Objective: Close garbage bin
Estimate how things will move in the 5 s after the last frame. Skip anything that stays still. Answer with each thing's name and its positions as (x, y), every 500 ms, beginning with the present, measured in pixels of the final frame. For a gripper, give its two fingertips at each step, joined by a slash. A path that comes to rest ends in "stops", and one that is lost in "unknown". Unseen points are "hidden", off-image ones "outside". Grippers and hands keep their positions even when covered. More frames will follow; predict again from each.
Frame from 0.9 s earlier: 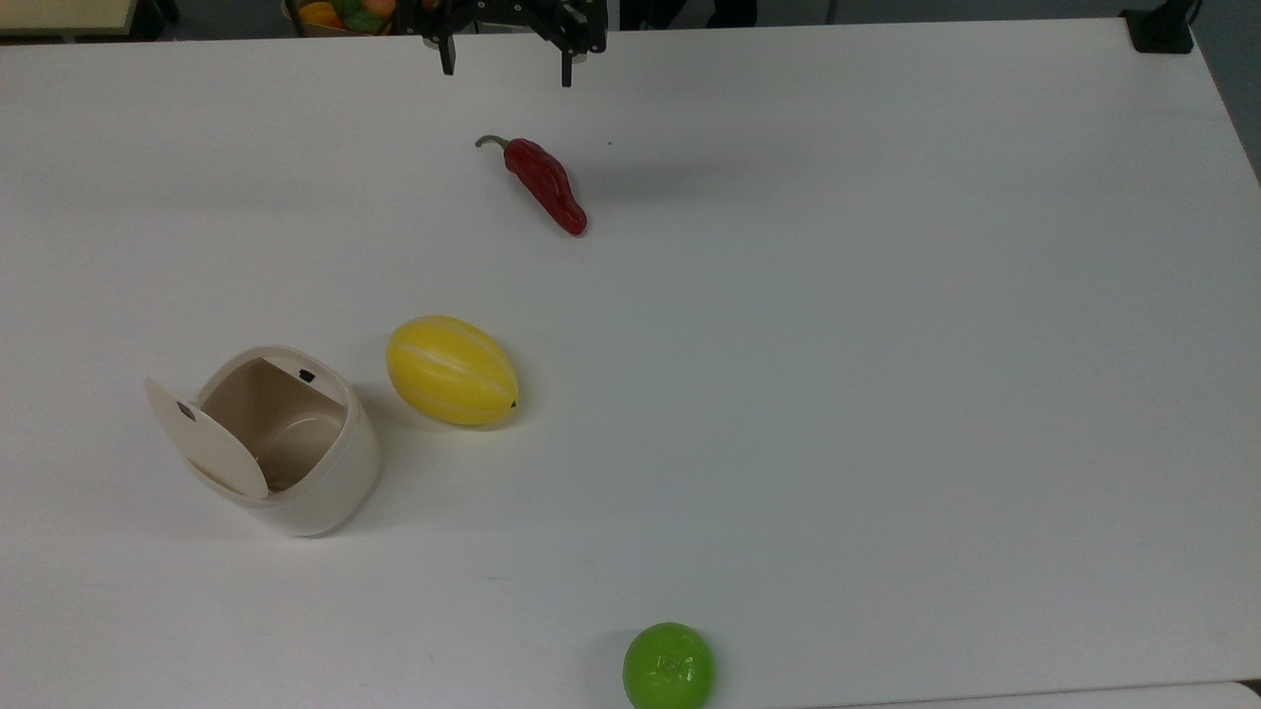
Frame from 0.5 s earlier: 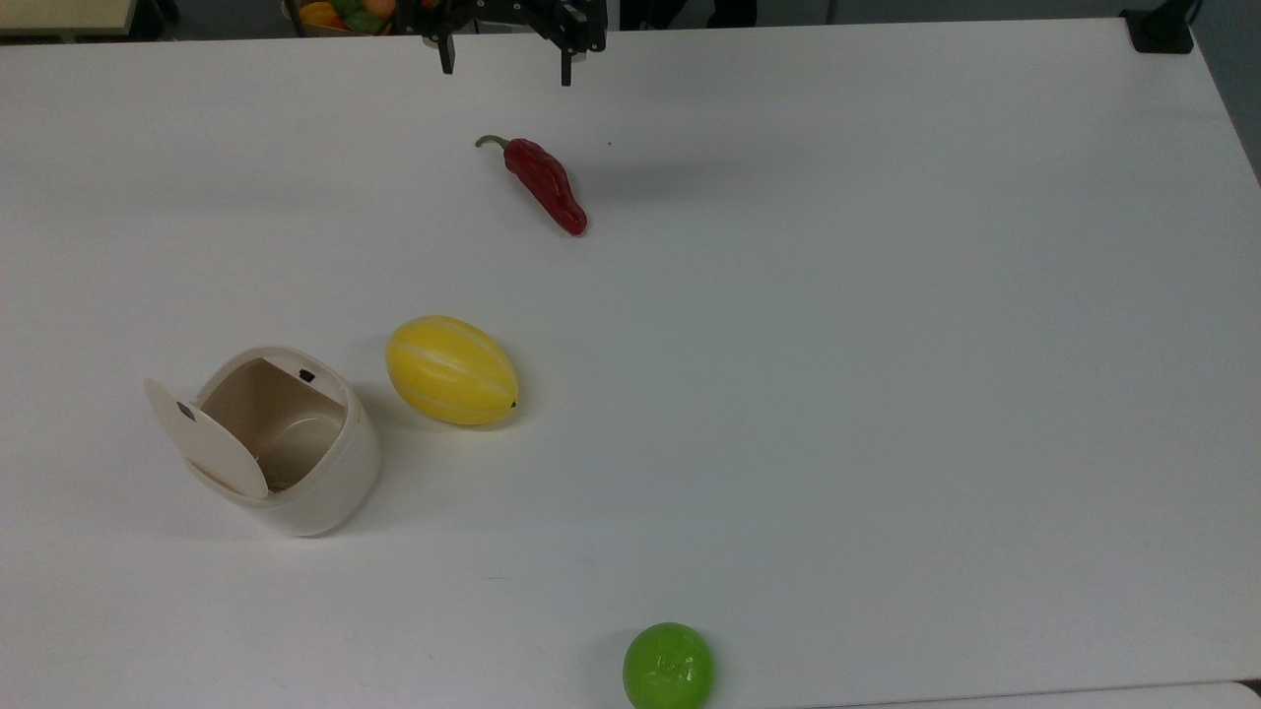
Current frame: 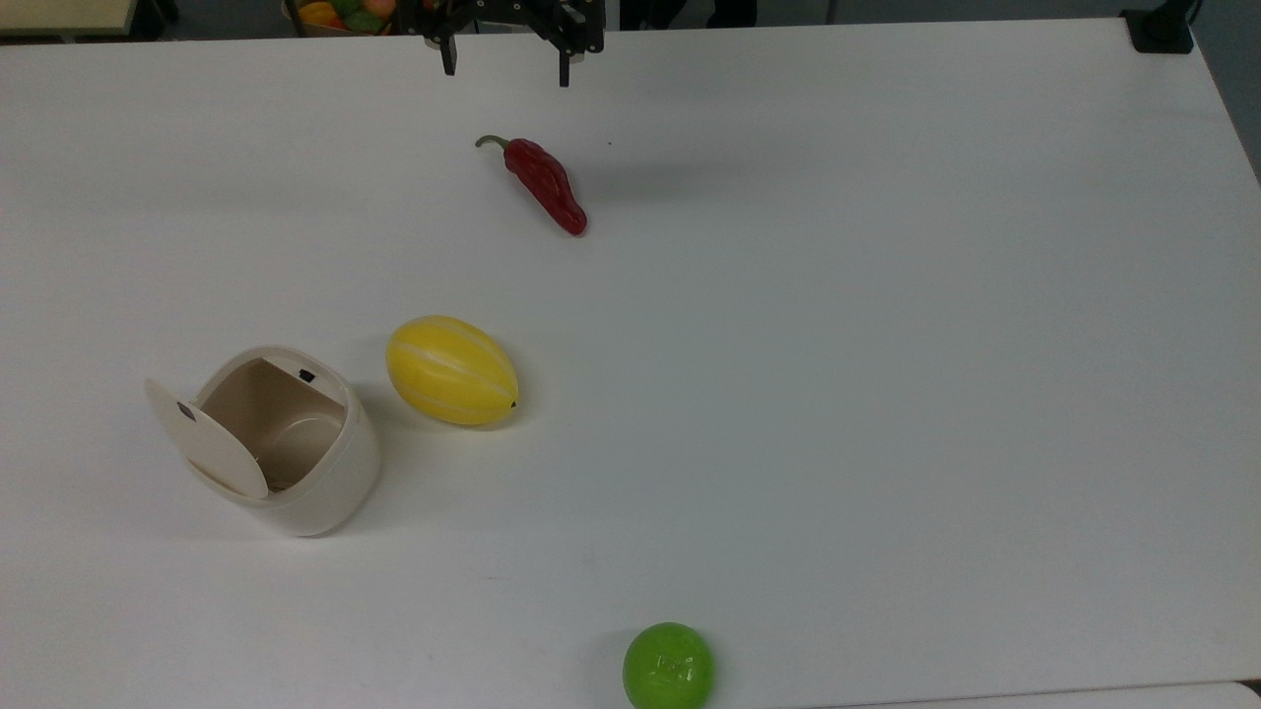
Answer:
beige garbage bin lid: (209, 441) (209, 441) (209, 441) (209, 441) (209, 441) (209, 441) (209, 441) (213, 439) (234, 427) (257, 422) (262, 423)
gripper: (457, 70)/(561, 80) (494, 84)/(521, 87) (488, 113)/(489, 113) (384, 204)/(385, 204) (234, 273)/(235, 274) (130, 349)/(131, 349) (129, 396)/(130, 396) (148, 406)/(149, 406) (210, 408)/(210, 408) (275, 391)/(276, 391) (285, 387)/(286, 387)

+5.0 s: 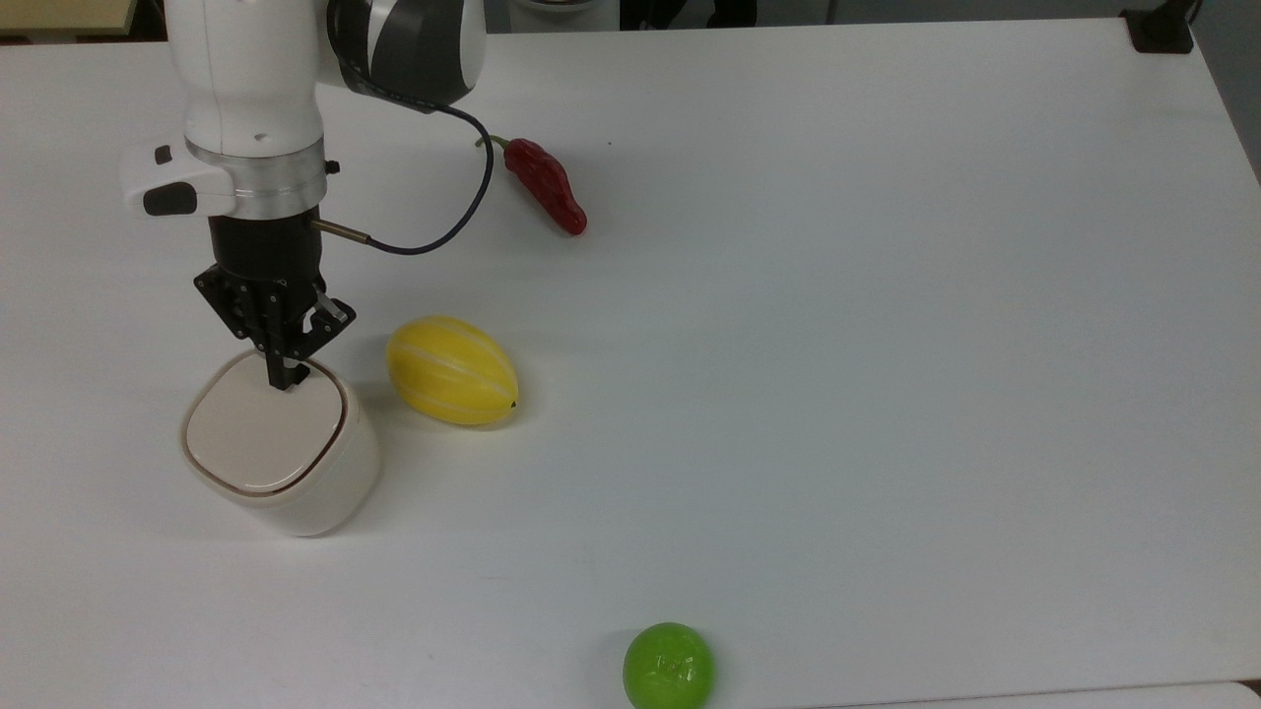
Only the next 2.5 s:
gripper: (285, 387)/(286, 387) (288, 389)/(289, 390) (288, 390)/(289, 390) (351, 342)/(352, 342) (500, 228)/(500, 229) (514, 100)/(516, 100)

